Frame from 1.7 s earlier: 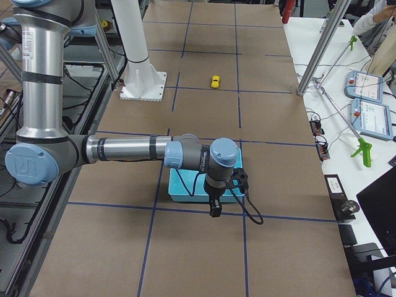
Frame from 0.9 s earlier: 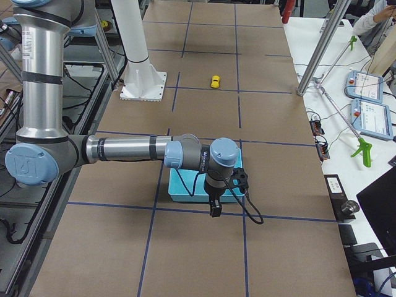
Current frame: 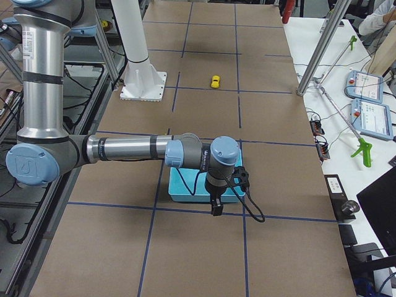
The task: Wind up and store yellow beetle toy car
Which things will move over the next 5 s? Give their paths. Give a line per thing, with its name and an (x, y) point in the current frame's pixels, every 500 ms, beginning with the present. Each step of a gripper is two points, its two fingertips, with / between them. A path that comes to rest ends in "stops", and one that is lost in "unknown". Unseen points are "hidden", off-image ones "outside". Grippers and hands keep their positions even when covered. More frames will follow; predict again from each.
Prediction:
robot's left gripper: outside/(224, 2) (237, 10)/(231, 15) (237, 33)/(224, 36) (222, 60)/(209, 60) (221, 68)/(208, 68) (225, 74)/(211, 74) (225, 77)/(212, 77) (224, 80)/(211, 80) (219, 82)/(211, 82) (221, 80)/(214, 79) (221, 81)/(215, 80)

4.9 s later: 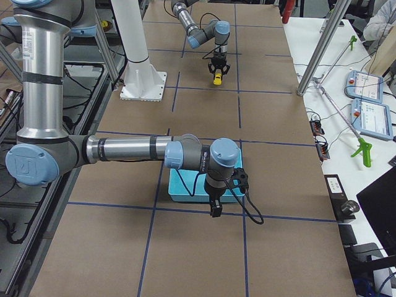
yellow beetle toy car: (218, 78) (217, 79) (217, 80) (217, 79) (217, 75) (217, 71) (217, 68) (216, 65) (216, 63) (216, 66) hidden
robot's left gripper: (221, 80)/(215, 80) (220, 82)/(214, 81) (220, 82)/(214, 82) (220, 82)/(213, 81) (220, 77)/(214, 77) (221, 73)/(214, 72) (220, 72)/(214, 71) (219, 70)/(213, 70) (218, 60)/(213, 59) (220, 48)/(210, 48) (221, 46)/(210, 46)

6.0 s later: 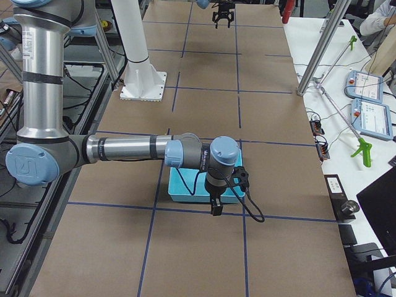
robot's left gripper: (227, 29)/(215, 30) (229, 13)/(220, 16) outside/(225, 2) outside outside stops
robot's right gripper: (209, 192)/(214, 213) (218, 180)/(224, 200) (230, 149)/(241, 165) (219, 133)/(231, 147) (210, 126)/(223, 139) (210, 122)/(227, 130) (208, 130)/(226, 132) (214, 138)/(231, 139) (216, 139)/(232, 141) (216, 144)/(233, 145) (219, 150)/(235, 150)

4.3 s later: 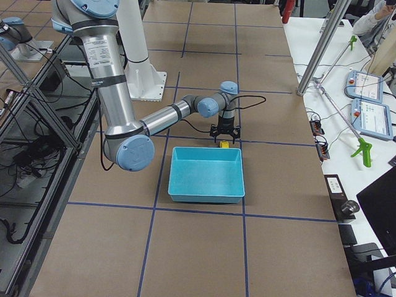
yellow beetle toy car: (224, 147) (224, 147) (225, 142) (225, 134) (220, 133) (204, 149) (189, 166) hidden hidden hidden hidden
robot's right gripper: (216, 143)/(232, 144) (218, 148)/(234, 148) (222, 150)/(234, 150) (224, 140)/(233, 141) (217, 133)/(226, 133) (204, 163)/(214, 164) (199, 163)/(214, 165) (206, 167)/(226, 170) (213, 197)/(231, 212) (211, 216)/(216, 241) (206, 223)/(207, 249)

